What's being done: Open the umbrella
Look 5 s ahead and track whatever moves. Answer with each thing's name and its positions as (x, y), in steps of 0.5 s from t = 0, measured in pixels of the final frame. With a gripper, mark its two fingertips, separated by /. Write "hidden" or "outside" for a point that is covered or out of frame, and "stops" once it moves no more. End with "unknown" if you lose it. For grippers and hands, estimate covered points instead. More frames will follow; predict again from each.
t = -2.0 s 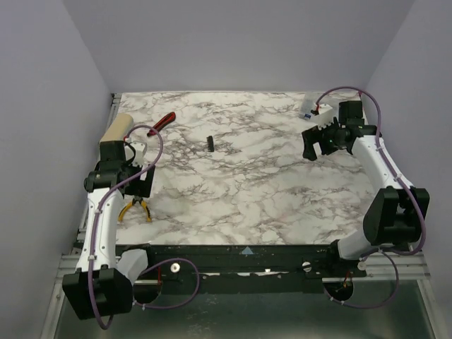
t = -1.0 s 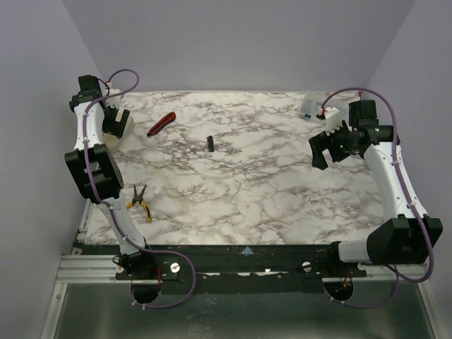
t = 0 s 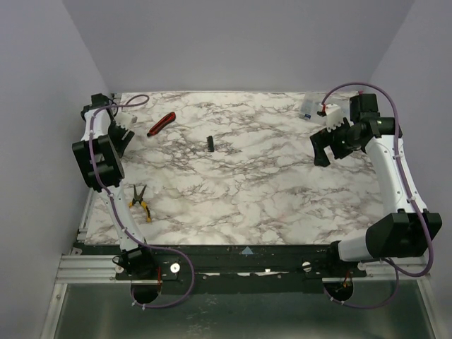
beige zippered case: hidden hidden hidden (120, 131) (121, 132) (121, 132) (120, 132) (120, 134) (134, 165) (167, 169) (189, 173)
robot's left gripper: (108, 148)/(121, 154) (117, 159)/(130, 168) (105, 115)/(127, 121) (110, 128)/(130, 118) (112, 139)/(130, 127) (112, 140)/(130, 128) (116, 138)/(126, 132) (117, 144)/(125, 140) (133, 176)/(142, 174) (162, 179)/(171, 181) (175, 182)/(184, 186)
robot's right gripper: (315, 162)/(335, 151) (315, 163)/(335, 151) (316, 163)/(336, 152) (317, 166)/(337, 155) (318, 165)/(338, 154) (319, 163)/(340, 152) (320, 164)/(342, 154) (320, 164)/(342, 154) (320, 167)/(341, 156) (321, 176)/(341, 165) (322, 181)/(344, 169)

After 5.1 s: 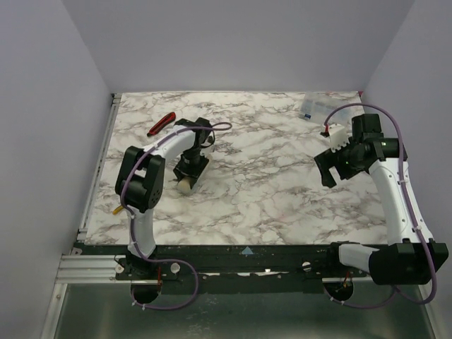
beige zippered case: (194, 174) (243, 182) (262, 189) (263, 189) (263, 189) (263, 189) (269, 198) (275, 209) (277, 213) stops
robot's left gripper: (182, 184)/(191, 187) (235, 194)/(244, 198) (242, 189)/(261, 199) (214, 156)/(230, 174) (213, 177)/(222, 200) (215, 181)/(220, 207) (230, 203)/(229, 221) (244, 214)/(243, 221) (250, 215)/(249, 221) (253, 215)/(252, 223) (255, 217)/(255, 219)
robot's right gripper: (323, 182)/(344, 171) (322, 186)/(344, 176) (319, 188)/(340, 177) (307, 181)/(322, 165) (278, 192)/(280, 168) (277, 195)/(270, 173) (281, 199)/(274, 186) (288, 207)/(279, 195) (290, 211)/(281, 199) stops

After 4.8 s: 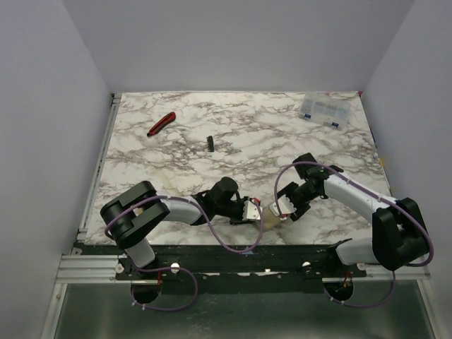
beige zippered case: (277, 213) (277, 213) (275, 209) (274, 198) (273, 193) (274, 194) (274, 196) (272, 198) (268, 192) (265, 186) (267, 185)
robot's left gripper: (256, 215)/(255, 221) (253, 219)/(253, 219) (249, 222)/(249, 222) (247, 206)/(247, 206) (248, 197)/(248, 197) (247, 196)/(247, 196) (248, 199)/(248, 199) (252, 207)/(252, 207) (257, 202)/(257, 202) (265, 208)/(265, 208) (257, 209)/(257, 209)
robot's right gripper: (290, 211)/(282, 199) (290, 212)/(282, 200) (287, 210)/(282, 197) (282, 203)/(282, 191) (275, 204)/(280, 187) (262, 186)/(270, 179) (261, 188)/(265, 187) (261, 187)/(261, 187) (261, 178)/(261, 178) (263, 172)/(263, 172) (276, 172)/(278, 173)

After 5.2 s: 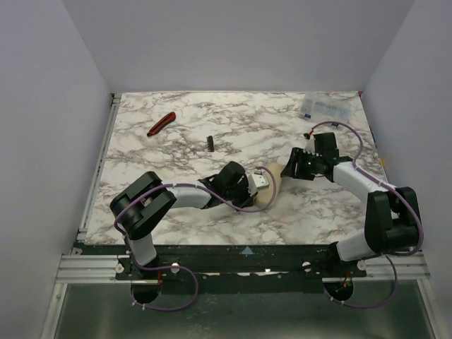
robot's left gripper: (252, 204)/(252, 204) (247, 202)/(247, 202) (246, 200)/(246, 200) (245, 199)/(245, 199) (244, 204)/(244, 204) (249, 204)/(249, 204) (253, 198)/(253, 198) (249, 186)/(249, 186) (248, 185)/(248, 185) (250, 191)/(250, 191) (252, 196)/(253, 196)
robot's right gripper: (281, 174)/(292, 176) (284, 175)/(294, 160) (283, 194)/(277, 172) (276, 190)/(270, 176) (274, 190)/(270, 178) (278, 190)/(278, 179) (276, 190)/(279, 180) (272, 200)/(278, 187) (261, 188)/(270, 184) (260, 184)/(266, 183) (260, 183)/(266, 183)

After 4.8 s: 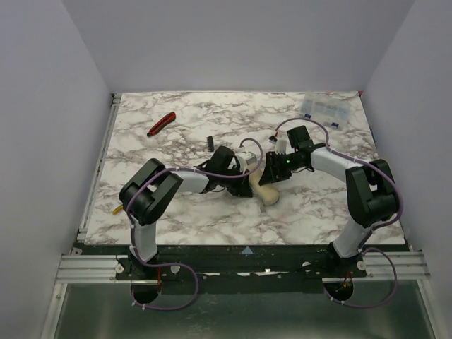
beige zippered case: (262, 184) (261, 183) (260, 182) (259, 183) (256, 186) (256, 187) (257, 189) (259, 194) (260, 195) (261, 192) (284, 169)
folded lavender umbrella: hidden hidden hidden hidden (261, 184) (261, 184) (264, 186) (267, 187) (269, 187) (269, 184) (292, 164)
robot's left gripper: (253, 196)/(253, 196) (245, 185)/(251, 191) (223, 176)/(230, 180) (224, 169)/(231, 174) (227, 159)/(234, 163) (228, 158)/(236, 161) (228, 175)/(234, 178) (227, 185)/(232, 188) (227, 187)/(232, 190) (226, 185)/(233, 189) (217, 161)/(229, 169)
robot's right gripper: (260, 183)/(266, 183) (261, 181)/(266, 179) (263, 180)/(268, 175) (260, 183)/(264, 179) (255, 188)/(257, 185) (247, 196)/(250, 192) (250, 197)/(253, 191) (256, 182)/(263, 176) (259, 188)/(269, 180) (266, 182)/(267, 181) (287, 163)/(288, 162)

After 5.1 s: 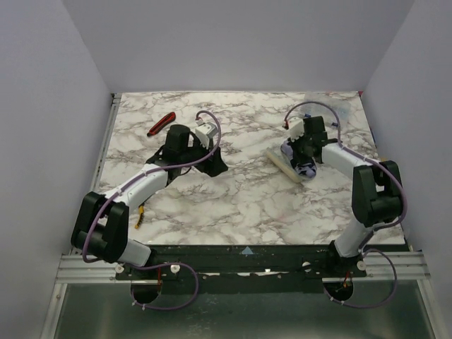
beige zippered case: (290, 163) (329, 143) (327, 146) (326, 148) (326, 148) (326, 148) (326, 148) hidden hidden hidden (326, 148)
folded lavender umbrella: (299, 159) (337, 141) (334, 128) (324, 116) (288, 113) (259, 145) (254, 177) (254, 186) (254, 186) (252, 172) (260, 117)
robot's left gripper: (215, 159)/(227, 167) (207, 155)/(219, 163) (203, 151)/(217, 159) (193, 133)/(211, 145) (198, 129)/(212, 151) (220, 142)/(225, 172) (237, 158)/(231, 181) (239, 176)/(236, 182) (238, 172)/(235, 179) (235, 166)/(232, 179) (196, 102)/(215, 127)
robot's right gripper: (297, 156)/(298, 156) (334, 137)/(335, 137) (331, 136)/(332, 136) (326, 106)/(327, 105) (281, 109)/(281, 109) (257, 142)/(257, 142) (250, 174)/(249, 173) (248, 186)/(248, 183) (241, 191)/(243, 172) (239, 182)/(240, 178) (252, 114)/(256, 112)

